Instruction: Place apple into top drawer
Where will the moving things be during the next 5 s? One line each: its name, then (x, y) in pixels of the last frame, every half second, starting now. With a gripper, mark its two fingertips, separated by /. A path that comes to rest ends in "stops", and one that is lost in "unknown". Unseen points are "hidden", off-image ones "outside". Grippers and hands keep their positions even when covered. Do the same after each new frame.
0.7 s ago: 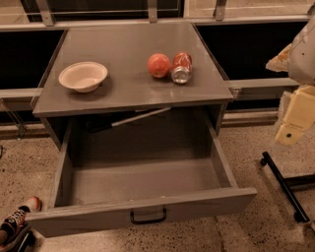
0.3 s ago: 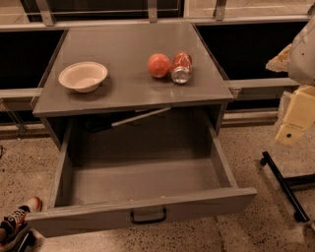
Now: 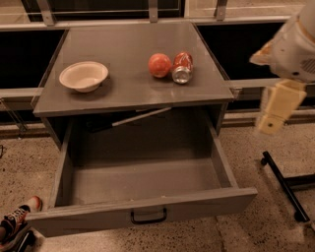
red apple: (159, 65) (159, 65) (159, 65) (159, 65) (159, 65) (159, 65) (159, 65) (158, 66) (156, 67) (155, 67) (150, 72)
robot gripper with yellow fingers: (250, 60)/(259, 136) (210, 53)/(223, 120) (192, 52)/(207, 115) (184, 53)/(201, 112) (174, 48)/(189, 103) (166, 43)/(176, 94) (158, 43)/(164, 92) (152, 45)/(155, 88) (151, 53)/(153, 84) (149, 58)/(151, 81) (142, 63)/(147, 86)

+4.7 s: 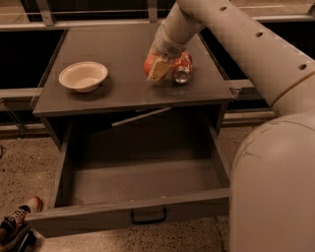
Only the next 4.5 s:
red apple: (155, 66) (147, 74) (140, 82) (134, 95) (133, 119) (133, 144) (132, 182) (133, 190) stops
robot gripper with yellow fingers: (148, 59)/(152, 81) (139, 65)/(145, 89) (130, 71)/(138, 97) (123, 79)/(131, 107) (117, 87)/(125, 119) (111, 96)/(120, 132) (116, 134)/(123, 151) (122, 147)/(124, 152) (122, 149)/(125, 153) (117, 125)/(142, 176)

